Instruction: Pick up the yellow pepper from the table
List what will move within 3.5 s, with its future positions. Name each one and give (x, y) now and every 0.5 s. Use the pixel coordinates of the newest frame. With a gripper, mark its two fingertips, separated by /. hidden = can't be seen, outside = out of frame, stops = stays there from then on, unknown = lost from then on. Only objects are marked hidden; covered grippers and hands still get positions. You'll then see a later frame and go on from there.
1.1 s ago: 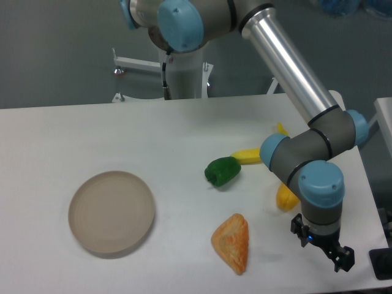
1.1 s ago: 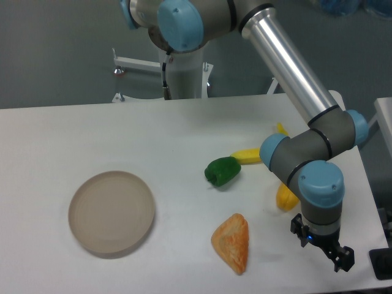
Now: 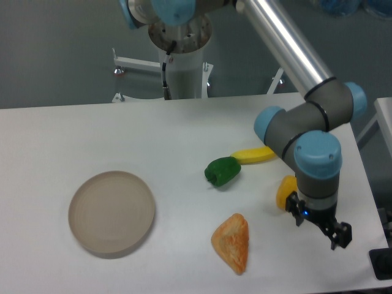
yellow pepper: (290, 194) (290, 194) (290, 194) (290, 194) (290, 194) (285, 195) (275, 198) (265, 200)
gripper: (334, 246)/(302, 224) (329, 208)/(297, 189) (327, 186)/(297, 169) (316, 190)/(286, 175) (314, 191)/(284, 176) (305, 190)/(286, 180) (306, 190)/(288, 181) (284, 196)/(266, 185)

